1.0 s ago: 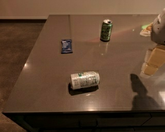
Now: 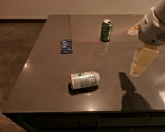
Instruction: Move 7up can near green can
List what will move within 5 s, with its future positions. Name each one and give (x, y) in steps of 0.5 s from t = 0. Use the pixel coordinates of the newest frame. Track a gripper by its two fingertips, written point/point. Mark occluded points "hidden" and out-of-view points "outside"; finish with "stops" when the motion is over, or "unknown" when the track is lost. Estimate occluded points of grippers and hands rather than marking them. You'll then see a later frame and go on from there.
silver 7up can: (85, 80) (85, 80) (85, 80) (85, 80) (85, 80) (85, 79) (86, 75) (87, 68) (91, 55) (99, 48) (107, 43)
robot gripper: (134, 75)/(129, 33) (118, 80)/(111, 39) (106, 85)/(98, 46) (98, 90)/(89, 52) (95, 92)/(87, 58) (94, 90)/(87, 63) (94, 83)/(89, 64) (95, 74)/(92, 62) (98, 62)/(96, 51) (105, 55)/(103, 44) (112, 49)/(112, 39)

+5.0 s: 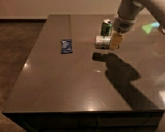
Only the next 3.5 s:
silver 7up can: (107, 43) (110, 40) (110, 40) (109, 40) (109, 40) (109, 41) stops
robot gripper: (112, 49)/(112, 39) (115, 47)/(115, 37) (114, 46)/(115, 36) (113, 46)/(114, 37) (113, 47)/(114, 37) (113, 48)/(114, 38) stops

